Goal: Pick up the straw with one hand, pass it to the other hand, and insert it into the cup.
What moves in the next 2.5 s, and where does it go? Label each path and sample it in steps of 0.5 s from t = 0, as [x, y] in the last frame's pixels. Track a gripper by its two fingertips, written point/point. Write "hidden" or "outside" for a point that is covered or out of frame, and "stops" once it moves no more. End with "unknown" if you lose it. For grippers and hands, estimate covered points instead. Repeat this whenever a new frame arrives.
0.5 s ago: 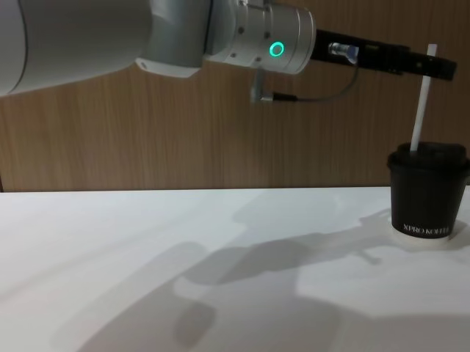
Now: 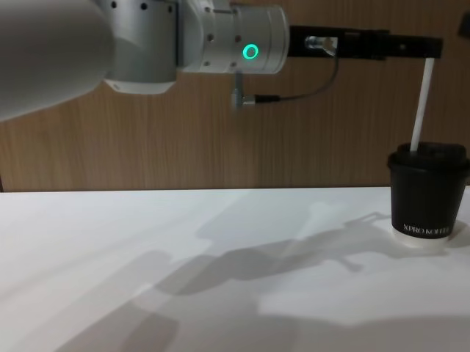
left gripper: [440, 48]/[412, 48] [406, 45]/[385, 46] [386, 67]/[367, 68] [379, 78]/[361, 78] [377, 80]/[359, 80] [377, 81]/[358, 81]
right gripper: [461, 25]/[469, 29] [441, 48]/[460, 56] [437, 50]/[456, 58] stops

